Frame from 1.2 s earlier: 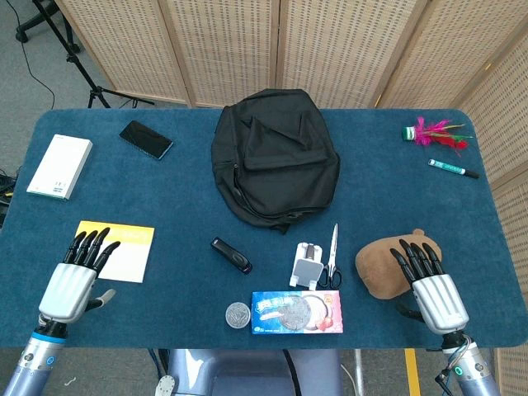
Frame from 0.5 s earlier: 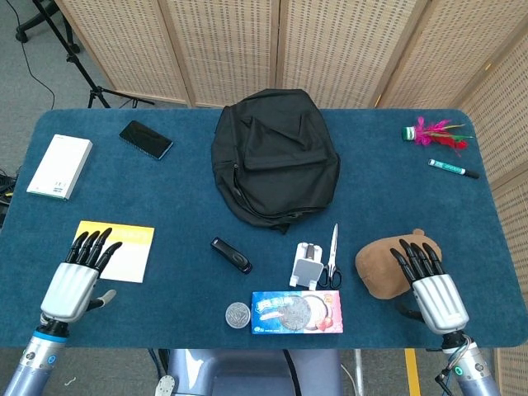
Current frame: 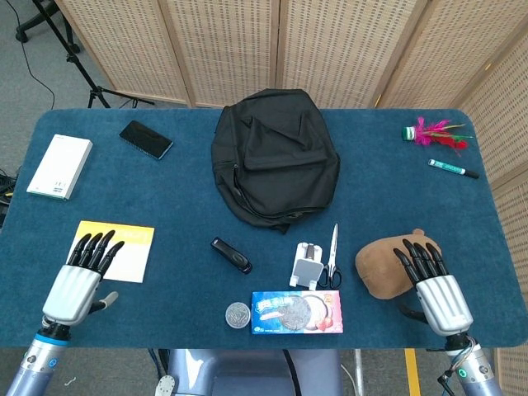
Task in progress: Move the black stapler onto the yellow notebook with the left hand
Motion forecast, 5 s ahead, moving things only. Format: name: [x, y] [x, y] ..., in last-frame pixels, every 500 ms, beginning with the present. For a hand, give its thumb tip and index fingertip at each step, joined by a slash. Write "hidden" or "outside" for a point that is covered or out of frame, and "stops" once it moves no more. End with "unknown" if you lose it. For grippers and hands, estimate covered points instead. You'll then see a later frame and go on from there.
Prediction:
black stapler: [231, 255] [231, 255] [231, 255] [231, 255] [231, 255] [231, 255] [231, 255] [228, 254] [206, 238] [155, 224] [114, 236]
left robot hand: [117, 293]/[124, 242] [122, 289]/[129, 236] [147, 275]/[163, 222] [187, 264]/[215, 213] [208, 271]/[237, 229] [221, 271]/[245, 239] [225, 269]/[243, 244] [224, 265]/[238, 242] [201, 250]/[216, 228] [150, 237]/[164, 213] [109, 250]/[121, 223]
right robot hand: [399, 305]/[394, 249] [400, 305]/[395, 249] [401, 305]/[397, 248] [399, 306]/[396, 249] [401, 303]/[399, 247] [404, 303]/[402, 246] [406, 303]/[404, 245] [406, 304]/[405, 245] [405, 304]/[404, 245] [405, 304]/[403, 245] [402, 305]/[401, 248]

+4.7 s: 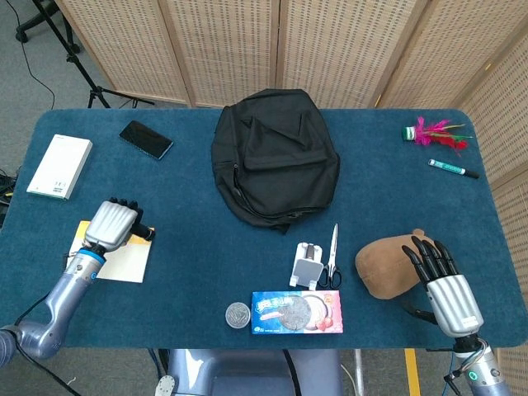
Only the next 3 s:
black stapler: [133, 226] [101, 243] [97, 251] stops
left robot hand: [129, 239]/[141, 215] [96, 257]/[107, 229] [92, 264]/[105, 238] [94, 266]/[107, 233] [95, 262]/[113, 212] [115, 256]/[125, 196] [120, 286]/[118, 229]

